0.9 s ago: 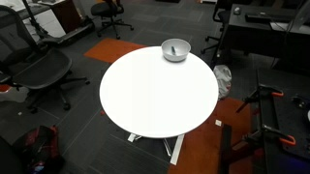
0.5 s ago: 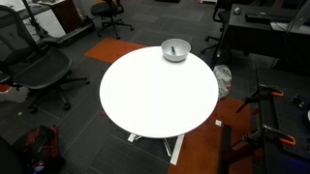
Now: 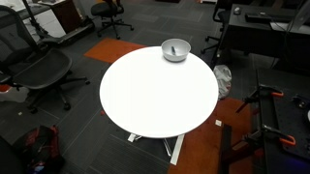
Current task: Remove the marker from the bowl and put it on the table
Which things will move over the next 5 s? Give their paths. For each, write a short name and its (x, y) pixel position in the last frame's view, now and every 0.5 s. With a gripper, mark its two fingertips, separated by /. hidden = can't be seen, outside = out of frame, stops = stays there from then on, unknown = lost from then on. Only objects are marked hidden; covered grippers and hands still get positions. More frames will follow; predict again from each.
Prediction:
gripper: outside outside/(278, 4) outside (210, 10)/(194, 14) (197, 26)/(181, 30) (190, 35)/(174, 38) (187, 42)/(172, 44) (185, 46)/(171, 48) (184, 49)/(170, 51) (181, 51)/(171, 53) (177, 53)/(174, 53)

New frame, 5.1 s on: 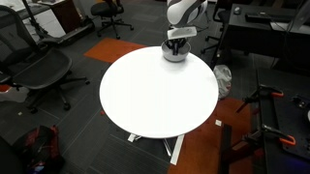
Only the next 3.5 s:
teal marker: (175, 51) (175, 47) (175, 39) (181, 50) (187, 61) (189, 70) (189, 78) (187, 81)
gripper: (177, 53)/(174, 53) (176, 45)/(173, 46) (175, 37)/(172, 37) (180, 46)/(177, 46) (189, 60)/(185, 60) (191, 68)/(187, 68) (191, 77)/(187, 78) (193, 79)/(186, 79)

